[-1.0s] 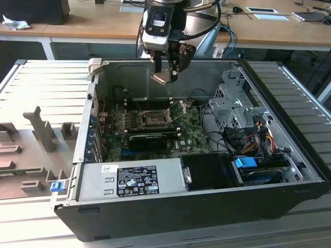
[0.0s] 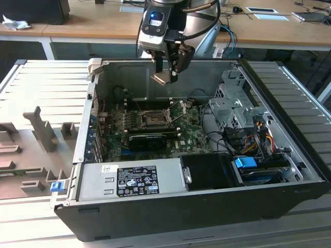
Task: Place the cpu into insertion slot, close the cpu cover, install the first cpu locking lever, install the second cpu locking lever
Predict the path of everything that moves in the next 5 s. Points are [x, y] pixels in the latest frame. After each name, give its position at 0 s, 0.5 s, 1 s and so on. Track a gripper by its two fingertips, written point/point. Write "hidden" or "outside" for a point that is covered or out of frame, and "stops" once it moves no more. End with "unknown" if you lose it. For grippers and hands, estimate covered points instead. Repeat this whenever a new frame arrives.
silver CPU chip: [163, 77] [164, 77] [164, 78] [164, 78] [164, 79] [164, 80] [164, 81] [164, 82] stops
gripper: [173, 87]/[160, 78] [173, 88]/[161, 78] [173, 88]/[162, 78] [172, 89]/[163, 79] [172, 90]/[164, 79] [172, 91]/[165, 80] [171, 92]/[166, 81] [171, 93]/[166, 82] stops

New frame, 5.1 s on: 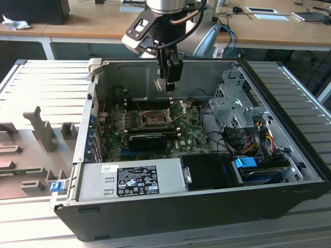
silver CPU chip: [164, 85] [164, 85] [164, 85] [164, 86] [164, 86] [164, 87] [164, 88] [164, 89] [164, 90] [164, 92] [164, 94]
gripper: [171, 95]/[166, 84] [171, 96]/[166, 85] [171, 96]/[166, 85] [171, 97]/[166, 86] [171, 97]/[166, 86] [171, 98]/[165, 87] [170, 99]/[166, 88] [170, 100]/[166, 89] [170, 101]/[166, 89] [169, 102]/[167, 91] [169, 106]/[167, 94]

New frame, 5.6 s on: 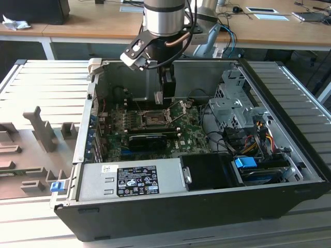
silver CPU chip: [163, 98] [163, 99] [162, 101] [161, 103] [159, 106] [158, 108] [157, 109] [157, 110] [157, 111] stops
gripper: [168, 109]/[166, 98] [168, 111]/[165, 99] [167, 112]/[165, 100] [166, 115]/[163, 103] [164, 118]/[162, 106] [162, 119]/[160, 108] [162, 121]/[160, 109] [162, 122]/[160, 110] [161, 122]/[159, 111] [160, 124]/[159, 112] [160, 125]/[158, 113]

